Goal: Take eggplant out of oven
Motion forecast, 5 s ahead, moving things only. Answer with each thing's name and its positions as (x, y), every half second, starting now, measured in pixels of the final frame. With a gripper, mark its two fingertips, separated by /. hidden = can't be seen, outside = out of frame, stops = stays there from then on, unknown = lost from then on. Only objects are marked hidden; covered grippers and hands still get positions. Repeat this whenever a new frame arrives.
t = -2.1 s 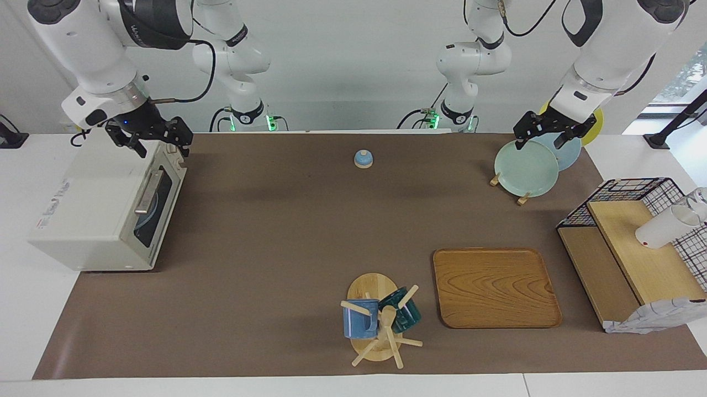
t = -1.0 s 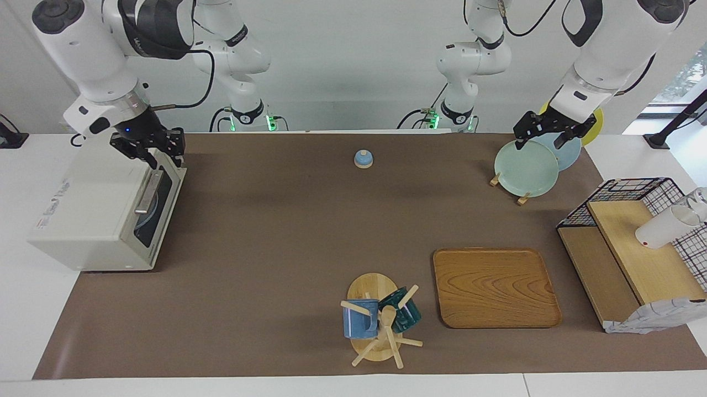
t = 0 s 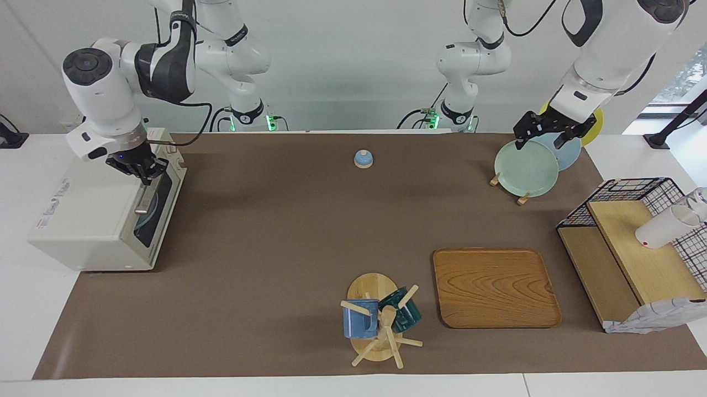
oven door with glass window: (158, 206) (158, 206) (159, 206) (177, 215) (190, 222) stops
light blue plate: (157, 211) (157, 211) (157, 211) (157, 211) (157, 211) (157, 211) (157, 211) (157, 211) (157, 211) (163, 214) (234, 209)
dark purple eggplant: hidden hidden hidden hidden (152, 213) (170, 213) (170, 213) (170, 213) (170, 213) (177, 212) (243, 202)
robot's right gripper: (148, 182)/(148, 182) (147, 185)/(148, 185) (155, 188)/(155, 188) (198, 211)/(198, 211) (218, 234)/(218, 234) (222, 232)/(223, 232) (202, 211)/(211, 212) (196, 209)/(204, 210) (193, 212)/(205, 213) (199, 210)/(201, 210) (269, 197)/(270, 197)

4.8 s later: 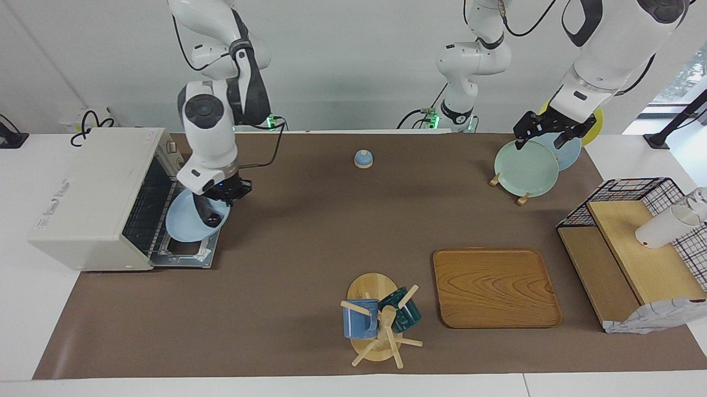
light blue plate: (197, 215) (280, 202) (341, 207) (366, 209) stops
dark purple eggplant: (205, 208) (289, 196) (348, 202) (371, 204) stops
robot's left gripper: (521, 146)/(557, 145) (521, 146)/(557, 145) (521, 146)/(557, 145) (521, 146)/(557, 145) (521, 146)/(557, 145) (521, 146)/(557, 145) (518, 146)/(553, 145) (456, 159)/(487, 151) (383, 192)/(408, 181) (362, 213)/(385, 199) (360, 216)/(379, 203)
robot's right gripper: (231, 204)/(232, 204) (309, 192)/(310, 192) (376, 203)/(377, 203) (395, 204)/(396, 204) (390, 206)/(401, 206) (334, 207)/(335, 207) (267, 217)/(267, 217) (243, 221)/(243, 221) (233, 222)/(233, 222) (227, 223)/(227, 223) (225, 222)/(225, 222)

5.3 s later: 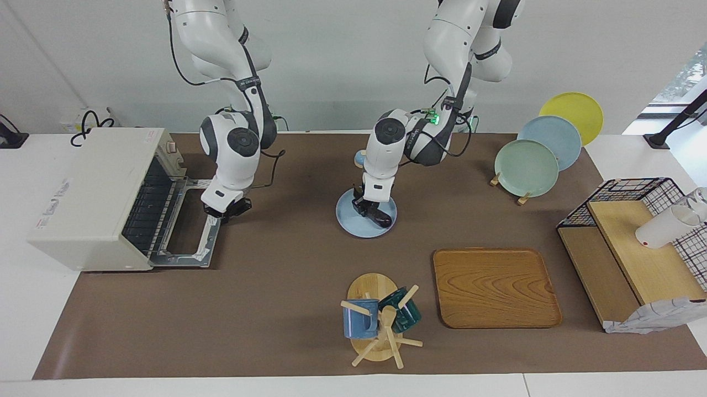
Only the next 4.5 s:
oven door with glass window: (190, 223) (180, 217) (159, 206) stops
dark purple eggplant: (371, 208) (376, 206) (465, 232) (492, 262) (489, 278) stops
robot's left gripper: (362, 215)/(375, 206) (376, 210)/(383, 207) (457, 231)/(465, 229) (482, 263)/(490, 262) (479, 273)/(491, 273) (493, 257)/(524, 255) (523, 190)/(558, 188) (515, 156)/(549, 154) (514, 148)/(548, 147) (514, 147)/(549, 145)
robot's right gripper: (224, 222)/(224, 222) (205, 212)/(205, 212) (162, 196)/(163, 196) (164, 182)/(164, 182) (169, 168)/(172, 168) (164, 168)/(187, 165) (160, 166)/(199, 163) (156, 166)/(195, 164) (150, 165)/(189, 163) (145, 164)/(184, 163)

